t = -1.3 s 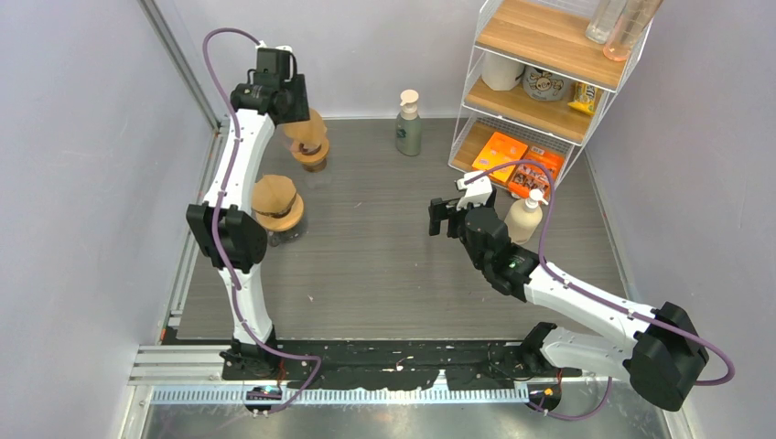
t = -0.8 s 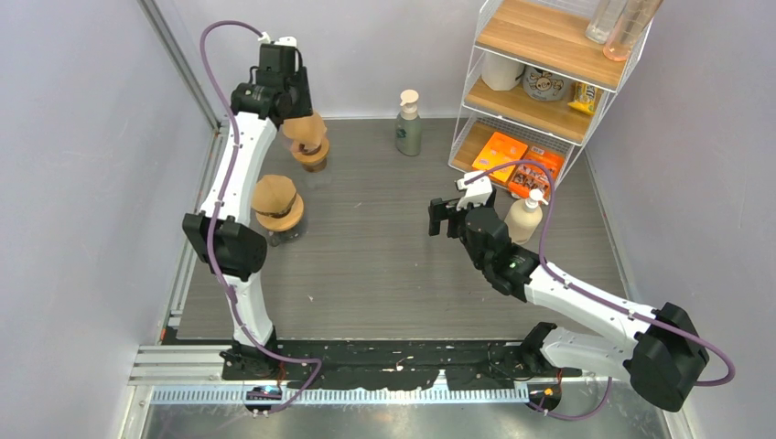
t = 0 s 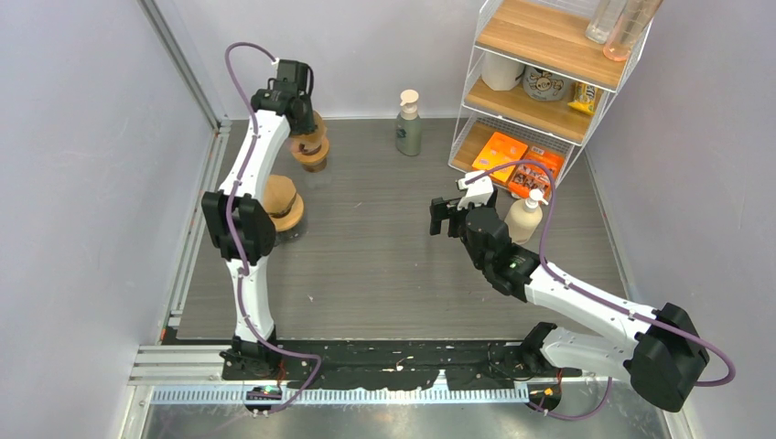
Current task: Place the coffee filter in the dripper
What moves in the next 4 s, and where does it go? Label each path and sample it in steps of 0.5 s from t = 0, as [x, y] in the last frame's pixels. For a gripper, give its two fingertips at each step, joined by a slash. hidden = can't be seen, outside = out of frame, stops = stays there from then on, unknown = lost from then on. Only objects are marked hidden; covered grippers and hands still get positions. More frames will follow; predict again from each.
robot's left gripper: [302, 131]/[308, 130] [307, 137]/[312, 136] [309, 143]/[314, 142] [310, 145]/[314, 145] [306, 139]/[315, 139] [304, 138]/[316, 137] [283, 114]/[312, 113] [271, 169]/[310, 165] [269, 223]/[305, 219]
robot's right gripper: [432, 206]/[468, 199] [433, 207]/[469, 200] [433, 207]/[469, 200] [433, 207]/[469, 200] [433, 207]/[469, 200] [433, 208]/[469, 200] [434, 208]/[469, 200] [456, 197]/[493, 198] [466, 200]/[503, 203]

